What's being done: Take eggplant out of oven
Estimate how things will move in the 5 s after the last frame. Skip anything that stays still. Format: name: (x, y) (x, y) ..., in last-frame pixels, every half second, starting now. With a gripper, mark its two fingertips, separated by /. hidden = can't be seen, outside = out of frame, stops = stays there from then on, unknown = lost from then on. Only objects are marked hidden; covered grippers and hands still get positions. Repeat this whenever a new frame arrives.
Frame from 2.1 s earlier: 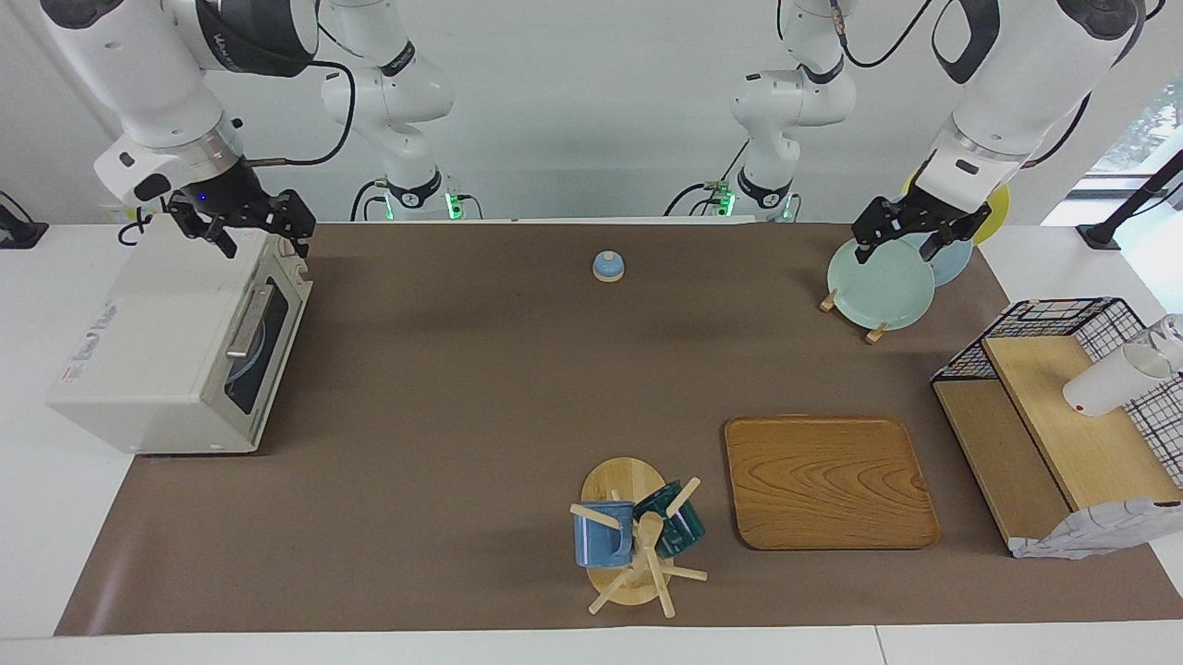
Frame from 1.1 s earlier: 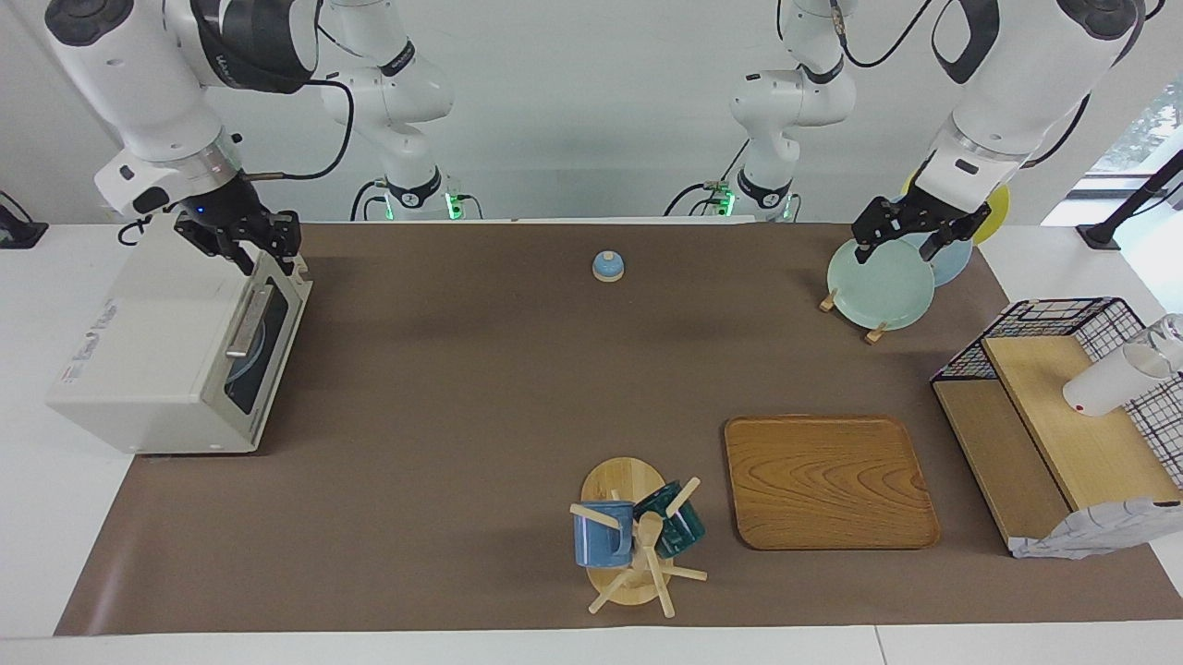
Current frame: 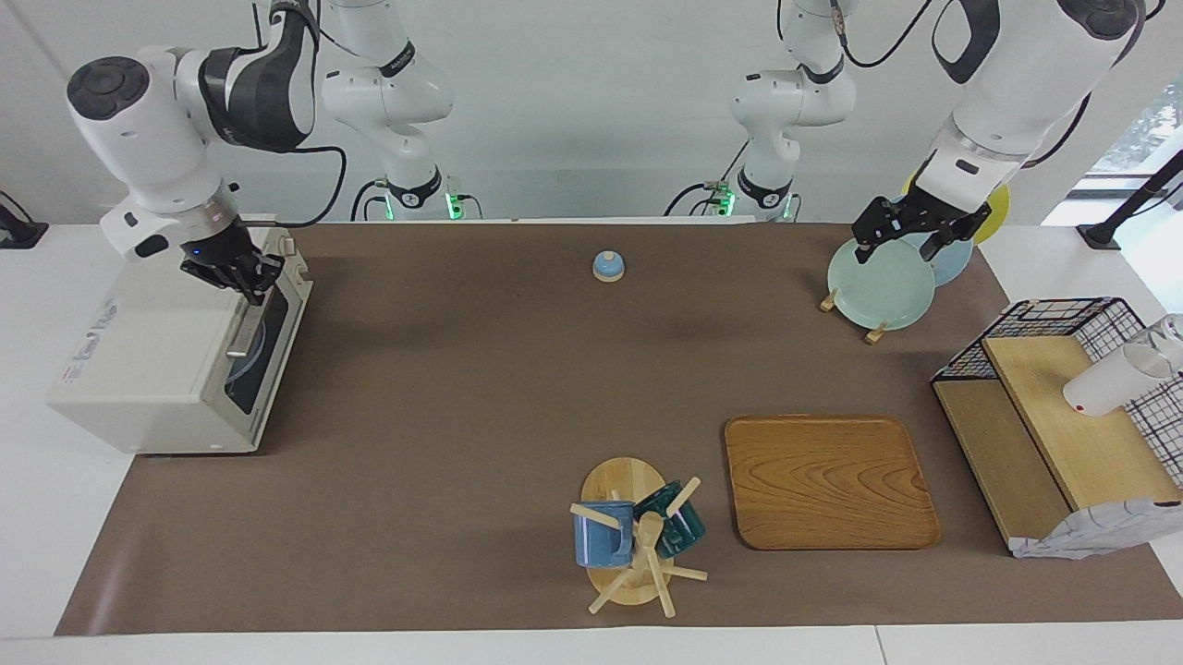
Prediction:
oven door with glass window: (263, 349) (263, 349) (263, 349) (273, 351) (298, 358) (311, 365) (320, 372) stops
robot's right gripper: (256, 302)/(257, 302) (237, 324)/(237, 324) (240, 325)/(241, 325) (277, 329)/(278, 329) (330, 347)/(330, 347) (353, 362)/(354, 362) (369, 378)/(369, 378) (372, 383)/(373, 383) (350, 360)/(357, 360) (285, 344)/(320, 350) (311, 353)/(332, 356)

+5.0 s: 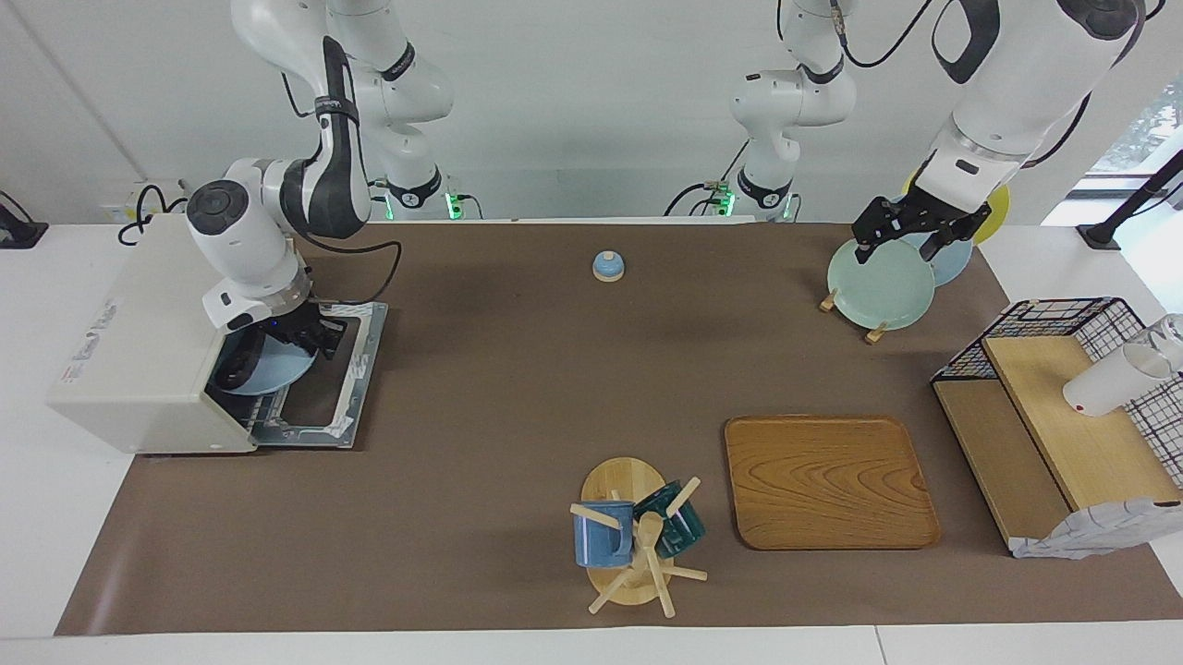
light blue plate: (263, 349) (290, 351) (435, 328) (561, 328) (614, 342) stops
dark purple eggplant: (242, 347) (273, 349) (416, 326) (541, 325) (596, 337) stops
robot's left gripper: (865, 259)/(924, 257) (865, 259)/(924, 257) (865, 259)/(924, 257) (865, 259)/(924, 257) (865, 259)/(923, 257) (861, 259)/(920, 257) (832, 264)/(892, 263) (668, 308)/(723, 312) (602, 343)/(651, 349) (586, 353)/(633, 361) (590, 356)/(624, 362)
robot's right gripper: (311, 353)/(331, 356) (335, 338)/(337, 338) (488, 321)/(489, 321) (633, 328)/(634, 328) (659, 339)/(660, 339) (654, 335)/(673, 337) (505, 351)/(511, 351) (423, 378)/(424, 378) (400, 382)/(400, 382) (377, 377)/(377, 377) (322, 344)/(322, 344)

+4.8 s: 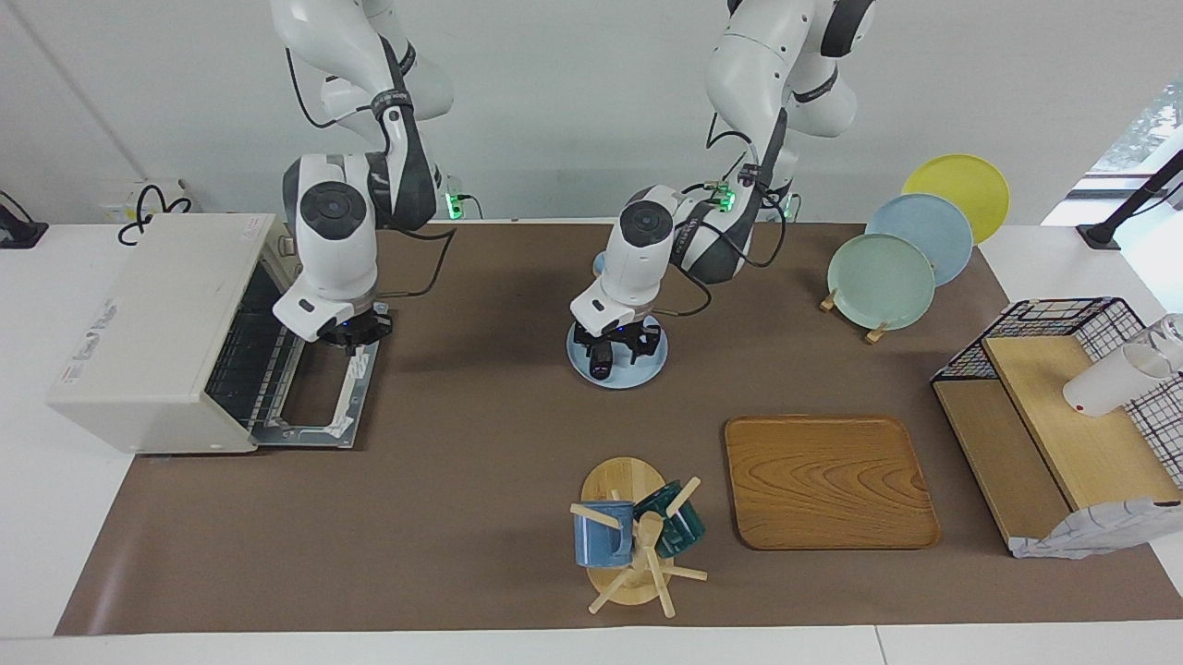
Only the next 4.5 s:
oven door with glass window: (322, 373) (322, 373) (322, 373) (322, 373) (319, 371) (301, 361) (264, 349) stops
dark purple eggplant: (601, 340) (608, 342) (649, 351) (756, 405) (820, 447) (826, 462) stops
robot's left gripper: (587, 355)/(628, 361) (597, 358)/(616, 362) (643, 369)/(664, 371) (790, 414)/(811, 414) (825, 477)/(846, 479) (818, 473)/(851, 477) (875, 401)/(932, 403) (908, 272)/(968, 272) (877, 270)/(934, 267) (880, 240)/(938, 237)
robot's right gripper: (348, 351)/(349, 351) (344, 349)/(344, 349) (384, 371)/(385, 371) (391, 377)/(392, 377) (375, 380)/(375, 380) (347, 358)/(347, 358) (248, 324)/(249, 324) (237, 295)/(241, 294) (231, 280)/(284, 276) (232, 263)/(300, 261)

